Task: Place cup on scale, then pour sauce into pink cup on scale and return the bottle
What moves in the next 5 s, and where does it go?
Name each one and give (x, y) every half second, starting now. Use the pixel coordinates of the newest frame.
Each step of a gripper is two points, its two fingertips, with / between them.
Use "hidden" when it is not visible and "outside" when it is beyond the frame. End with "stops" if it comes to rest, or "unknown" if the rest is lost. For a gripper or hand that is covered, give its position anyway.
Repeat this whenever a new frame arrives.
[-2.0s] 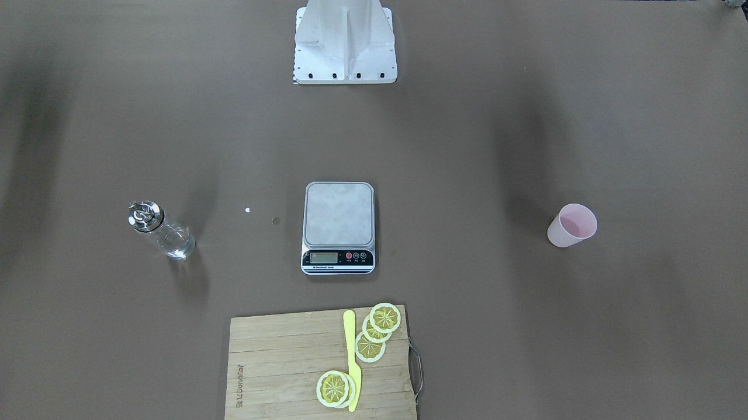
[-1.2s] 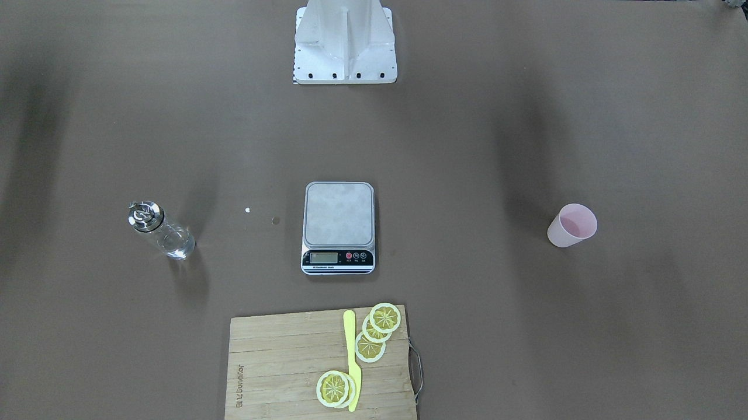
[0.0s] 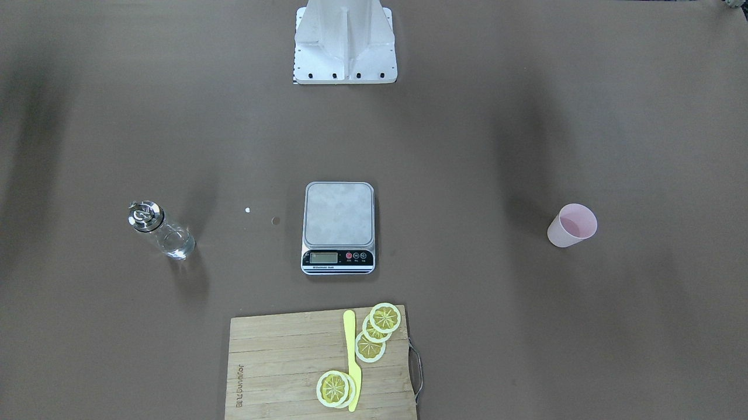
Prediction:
robot's left gripper: outside outside outside outside outside outside (676, 202)/(636, 209) (630, 211)/(592, 220) (615, 218)/(578, 225) (604, 221)/(581, 225) (596, 222)/(586, 224)

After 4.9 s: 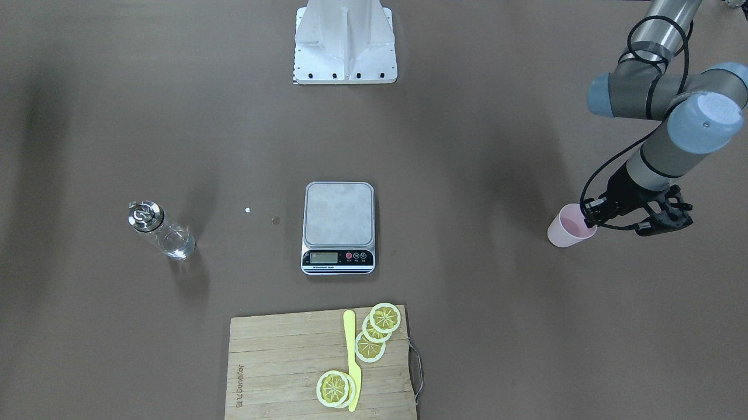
pink plastic cup: (572, 225) (566, 216) (518, 210) (466, 205) (413, 200) (380, 207) (349, 215) (347, 208) (347, 202) (343, 198) (341, 196)
robot's left gripper: (599, 222)/(584, 224) (584, 213)/(583, 213) (573, 205)/(572, 205) (519, 201)/(518, 201) (434, 189)/(432, 190) (374, 203)/(373, 204) (358, 206)/(357, 207) (365, 194)/(364, 195) (362, 189)/(361, 189) (360, 187)/(359, 187) (358, 185)/(357, 185)

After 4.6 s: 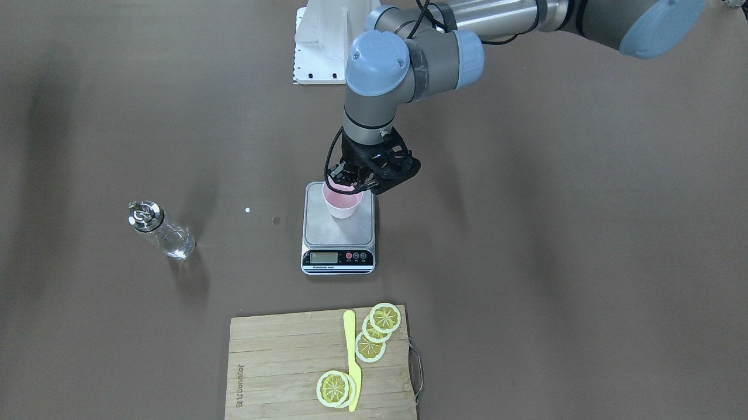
robot's left gripper: (359, 186)/(358, 187) (357, 184)/(356, 185) (367, 176)/(342, 188) (385, 165)/(346, 182) (440, 151)/(398, 165) (466, 152)/(423, 165) (477, 156)/(434, 168) (482, 159)/(440, 172) (487, 163)/(444, 175) (489, 165)/(446, 177) (487, 170)/(444, 182)
robot's right gripper: outside outside outside outside (2, 123)/outside (107, 126)/(58, 131) (145, 148)/(96, 151) (165, 166)/(118, 168) (176, 185)/(132, 191) (179, 199)/(134, 207) (186, 210)/(139, 217)

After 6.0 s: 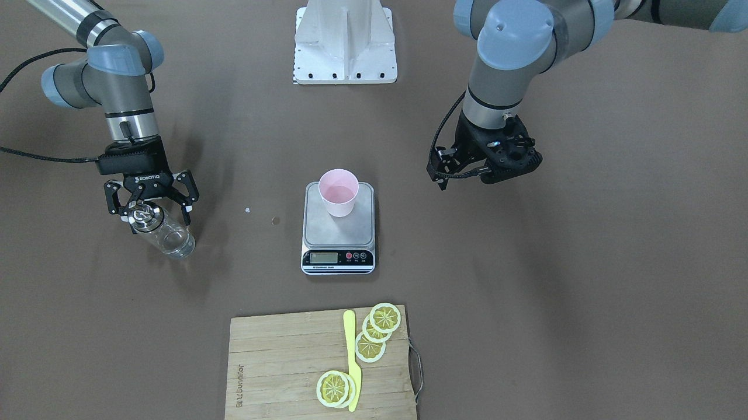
clear glass bottle with metal spout: (164, 232) (164, 233) (164, 234) (162, 235) (159, 234) (157, 232) (179, 223) (202, 212) (205, 203) (210, 193) (217, 181)
robot's left gripper: (486, 173)/(444, 185) (485, 175)/(443, 187) (485, 176)/(442, 188) (486, 176)/(444, 189) (486, 176)/(444, 189) (505, 182)/(461, 195) (545, 193)/(498, 205) (562, 199)/(514, 210) (585, 201)/(536, 211) (623, 198)/(574, 207) (655, 193)/(606, 201)
robot's right gripper: (186, 224)/(139, 232) (184, 235)/(136, 242) (184, 239)/(135, 246) (180, 243)/(146, 248) (175, 243)/(140, 249) (170, 242)/(131, 246) (201, 238)/(159, 241) (230, 224)/(190, 227) (219, 220)/(182, 219) (222, 206)/(192, 199) (227, 196)/(203, 183)

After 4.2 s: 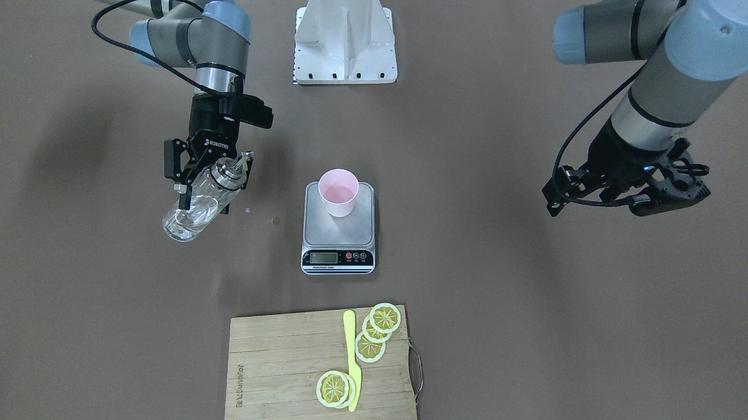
clear glass bottle with metal spout: (206, 199) (213, 188) (222, 178) (243, 184) (244, 192) (248, 195) (253, 198) (256, 199) stops
robot's left gripper: (602, 201)/(553, 210) (639, 196)/(590, 204) (661, 189)/(613, 198) (675, 183)/(629, 194) stops
robot's right gripper: (220, 214)/(185, 211) (223, 201)/(196, 192) (230, 194)/(208, 180) (249, 202)/(232, 187) (248, 210)/(235, 194) (252, 213)/(241, 196) (257, 216)/(247, 198) (257, 217)/(249, 199) (257, 217)/(250, 196) (260, 214)/(254, 193) (261, 213)/(256, 191)

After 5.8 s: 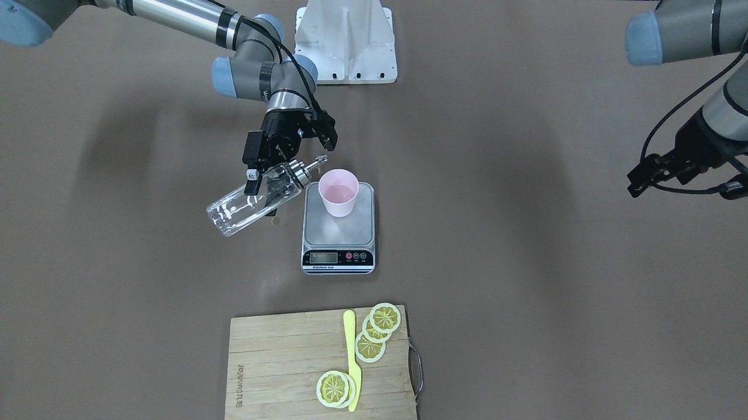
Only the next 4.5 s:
clear glass bottle with metal spout: (259, 197) (255, 205) (212, 218) (147, 235) (81, 252) (47, 257) (29, 257) (36, 259) stops
robot's right gripper: (267, 216)/(249, 198) (269, 223)/(241, 211) (250, 229)/(212, 222) (199, 248)/(156, 246) (115, 271)/(71, 268) (50, 273)/(12, 265) (42, 273)/(7, 263) (51, 274)/(17, 264) (54, 276)/(20, 267) (60, 275)/(27, 266)

